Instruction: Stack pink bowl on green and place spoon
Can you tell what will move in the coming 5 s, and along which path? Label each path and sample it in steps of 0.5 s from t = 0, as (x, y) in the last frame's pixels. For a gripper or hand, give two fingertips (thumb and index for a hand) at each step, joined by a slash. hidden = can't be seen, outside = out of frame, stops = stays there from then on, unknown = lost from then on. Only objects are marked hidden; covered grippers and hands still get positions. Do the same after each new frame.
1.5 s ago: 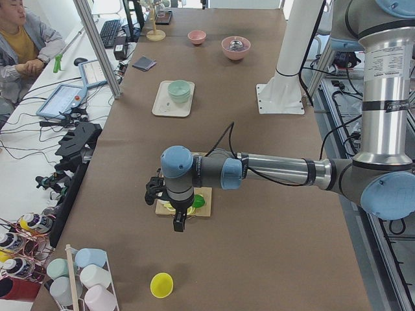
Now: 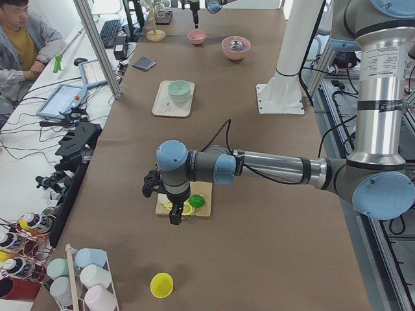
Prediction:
small pink bowl: (196, 37) (193, 38) (190, 40) (186, 42) (175, 59) (176, 68) (179, 76) (180, 82) stops
left gripper: (174, 225)/(176, 222) (174, 223)/(176, 220) (174, 221)/(176, 218) (173, 220)/(175, 216) (176, 203)/(177, 200) (181, 192)/(182, 189) (186, 182)/(187, 178) (189, 172)/(190, 169) (186, 169)/(187, 166) (182, 166)/(183, 164) (179, 159)/(180, 158)
right gripper: (196, 29)/(196, 27) (193, 32)/(193, 30) (190, 35)/(190, 33) (187, 38)/(187, 36) (178, 56)/(180, 54) (180, 65)/(181, 63) (182, 73)/(184, 71) (184, 77)/(186, 75) (182, 67)/(186, 65) (181, 57)/(186, 55) (180, 47)/(186, 44)
hand on the left: (34, 72)/(40, 75) (33, 69)/(39, 72) (31, 65)/(38, 69) stops
hand on the right: (32, 66)/(31, 73) (30, 64)/(28, 71) (28, 62)/(25, 68) stops

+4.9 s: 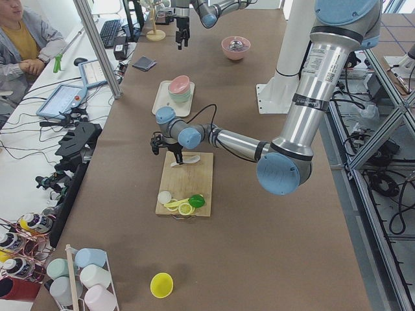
white spoon: (187, 161) (183, 139) (179, 118) (174, 97) (169, 82) (167, 85) (165, 89) stops
left gripper: (180, 164)/(181, 162) (177, 143)/(178, 141) (174, 122)/(176, 120) (172, 100)/(173, 99) (170, 83)/(171, 83) (170, 90)/(172, 88) (170, 96)/(172, 93) (170, 128)/(173, 127) (170, 169)/(174, 170) (171, 203)/(176, 203) (175, 217)/(179, 216)
right gripper: (180, 49)/(186, 47) (181, 39)/(186, 36) (182, 29)/(186, 26) (187, 23)/(189, 20) (192, 21)/(193, 19) (193, 20)/(194, 18) (193, 20)/(194, 18) (196, 17)/(196, 16) (199, 15)/(200, 13) (202, 13)/(202, 11) (201, 12)/(202, 10)
hand on the left: (31, 63)/(38, 66) (31, 63)/(38, 66) (31, 62)/(38, 66) (31, 62)/(38, 66) (31, 62)/(38, 66) (31, 62)/(38, 66) (31, 62)/(38, 66) (29, 60)/(36, 63) (25, 58)/(33, 59) stops
hand on the right: (28, 61)/(23, 65) (28, 61)/(23, 65) (28, 60)/(23, 65) (28, 60)/(23, 65) (28, 60)/(23, 65) (28, 60)/(23, 65) (28, 60)/(23, 65) (27, 59)/(23, 63) (27, 57)/(21, 62) (27, 54)/(21, 60) (28, 53)/(22, 58)

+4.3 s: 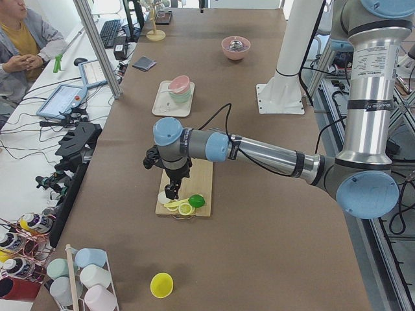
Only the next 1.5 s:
left gripper: (169, 198)/(175, 200) (174, 212)/(178, 212) (178, 226)/(181, 224) (181, 236)/(184, 233)

